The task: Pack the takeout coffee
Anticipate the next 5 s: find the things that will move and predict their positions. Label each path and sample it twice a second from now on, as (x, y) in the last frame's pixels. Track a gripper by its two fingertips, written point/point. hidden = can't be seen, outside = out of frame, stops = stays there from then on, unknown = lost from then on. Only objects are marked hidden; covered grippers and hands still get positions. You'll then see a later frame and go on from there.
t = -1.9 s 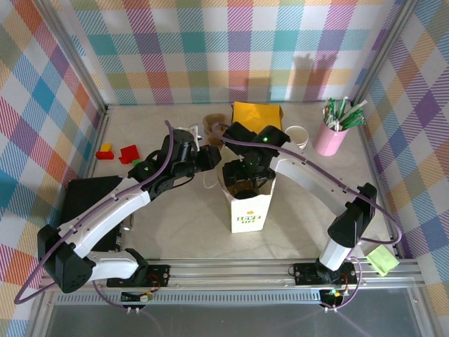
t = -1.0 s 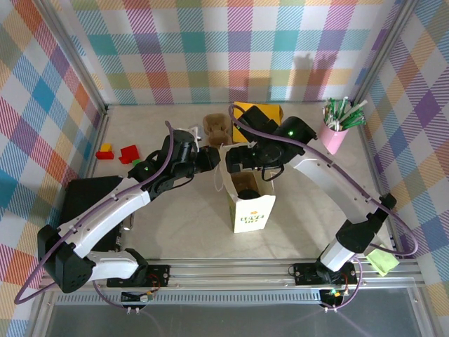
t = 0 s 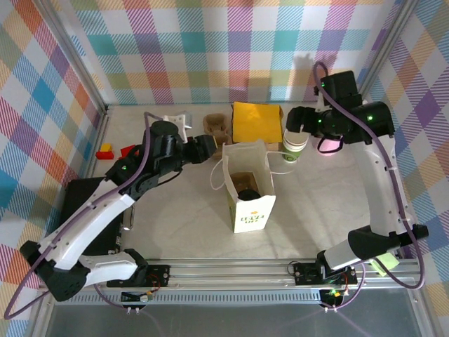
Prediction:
green straw: hidden hidden hidden hidden (337, 122) (337, 122) (337, 122) (338, 119) (341, 114) (344, 108) (317, 106)
robot's left gripper: (202, 142)/(213, 140) (180, 141)/(194, 139) (168, 148)/(184, 148) (168, 149)/(184, 150) (173, 149)/(189, 151) (176, 150)/(192, 152) (176, 150)/(192, 152) (177, 150)/(192, 152) (174, 151)/(190, 153) (166, 153)/(181, 154) (164, 156)/(179, 157)
robot's right gripper: (293, 123)/(319, 127) (323, 110)/(346, 116) (345, 104)/(363, 112) (341, 103)/(353, 110) (335, 99)/(346, 106) (329, 99)/(339, 103) (332, 100)/(338, 102) (334, 101)/(336, 102) (348, 87)/(348, 87) (363, 75)/(364, 75) (349, 73)/(350, 74)

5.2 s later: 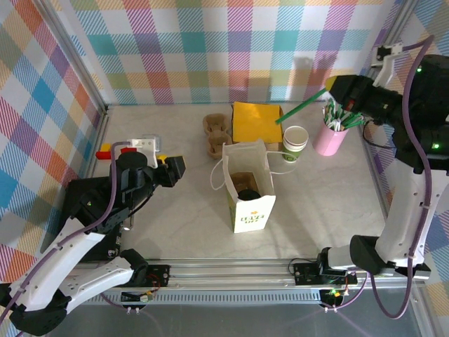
green straw: (304, 105) (265, 148) (260, 165) (253, 178) (239, 173) stops
robot's left gripper: (166, 157)/(181, 157) (170, 158)/(183, 158) (173, 159)/(186, 159) (173, 160)/(186, 160) (173, 161)/(186, 160) (173, 161)/(186, 161) (175, 161)/(188, 161) (190, 157)/(201, 157) stops
robot's right gripper: (327, 82)/(327, 82) (276, 125)/(276, 125) (256, 146)/(257, 146) (251, 157)/(251, 157) (247, 152)/(262, 149) (270, 110)/(287, 110) (277, 98)/(292, 100) (268, 102)/(282, 104) (259, 111)/(272, 113) (251, 122)/(263, 122) (252, 125)/(264, 125)

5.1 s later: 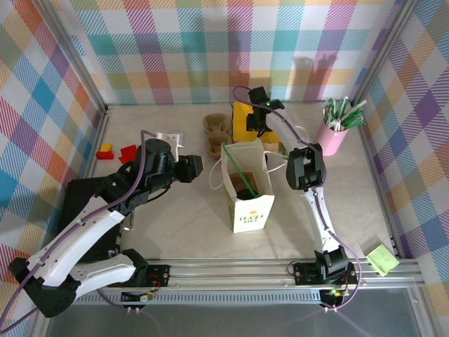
yellow napkin: (257, 123) (257, 123) (256, 117) (258, 100) (267, 90) (279, 96) (291, 103) (292, 105) (293, 106) (292, 107) (288, 109)
robot's left gripper: (190, 160)/(200, 160) (190, 160)/(200, 160) (190, 160)/(200, 160) (189, 160)/(199, 160) (205, 145)/(215, 146) (214, 142)/(225, 143) (219, 142)/(226, 143) (223, 141)/(225, 141) (229, 137)/(229, 137) (234, 122)/(234, 122) (237, 125)/(246, 128)
robot's right gripper: (252, 127)/(264, 127) (254, 129)/(262, 129) (259, 126)/(259, 126) (264, 97)/(265, 98) (275, 86)/(275, 86) (296, 99)/(297, 99) (302, 106)/(303, 106) (304, 107)/(305, 107) (304, 109)/(305, 109) (305, 110)/(305, 110) (300, 111)/(301, 111)

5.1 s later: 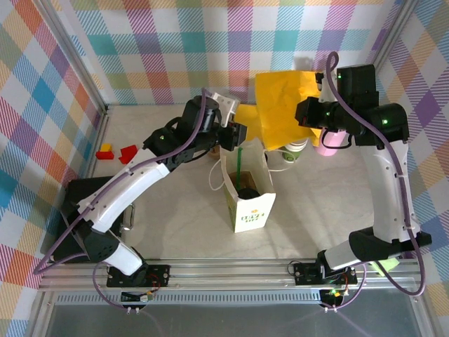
yellow napkin: (288, 109) (254, 135) (242, 155) (239, 172) (241, 174) (244, 177) (246, 184) stops
robot's left gripper: (236, 126)/(245, 129) (208, 136)/(217, 137) (200, 153)/(209, 153) (201, 154)/(209, 154) (201, 157)/(209, 157) (200, 159)/(208, 159) (198, 158)/(207, 158) (192, 151)/(202, 151) (156, 134)/(177, 132) (127, 151)/(157, 144) (119, 172)/(146, 163)
robot's right gripper: (298, 112)/(298, 112) (264, 137)/(264, 138) (246, 160)/(246, 160) (241, 174)/(242, 174) (250, 178)/(250, 178) (254, 178)/(255, 178) (244, 163)/(257, 162) (256, 139)/(272, 137) (315, 129)/(339, 134) (329, 154)/(357, 166) (314, 167)/(340, 173)

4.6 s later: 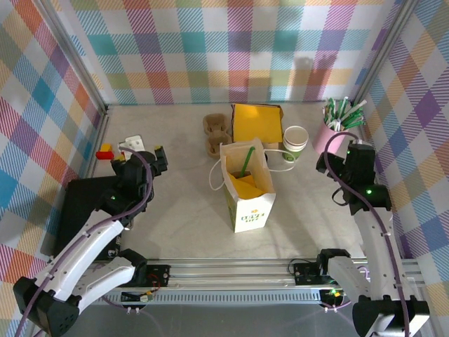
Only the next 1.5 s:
robot's left gripper: (124, 156)/(154, 148) (119, 175)/(146, 166) (129, 177)/(154, 171) (137, 174)/(161, 170)
robot's right gripper: (327, 158)/(354, 169) (310, 168)/(335, 173) (301, 166)/(325, 167) (295, 164)/(317, 163)

